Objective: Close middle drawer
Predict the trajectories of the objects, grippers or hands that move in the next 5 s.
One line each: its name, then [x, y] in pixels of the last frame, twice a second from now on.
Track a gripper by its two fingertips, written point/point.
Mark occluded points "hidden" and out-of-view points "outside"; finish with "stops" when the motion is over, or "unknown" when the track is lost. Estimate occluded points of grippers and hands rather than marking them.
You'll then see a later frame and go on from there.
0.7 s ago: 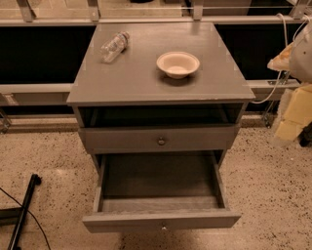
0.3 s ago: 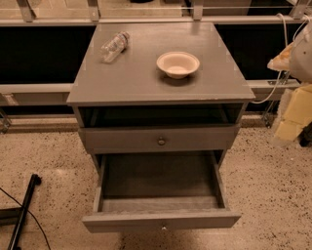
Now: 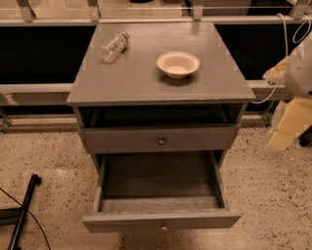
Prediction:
robot gripper: [264, 77]/[270, 152] [257, 116]/[255, 186] [244, 141]/[239, 207] [227, 160]/[221, 223] [216, 165]/[214, 230] [208, 173]/[207, 237] [200, 190]/[199, 239] [192, 212]/[191, 238] [183, 234]/[183, 238] [181, 235]/[181, 238] [179, 233]/[178, 236]

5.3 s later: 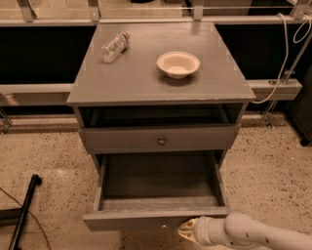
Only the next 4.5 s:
gray wooden drawer with knob: [161, 191] [161, 189] [161, 186] [161, 182] [161, 180] [160, 177] [160, 172] [160, 167] [159, 162] [159, 162]
robot gripper: [178, 229]/[178, 232] [177, 225]/[177, 228] [175, 219]/[175, 222] [173, 212]/[173, 215] [172, 207]/[172, 209] [171, 201]/[171, 204] [169, 192]/[169, 194] [168, 183]/[168, 186] [168, 175]/[168, 177] [169, 175]/[169, 177]

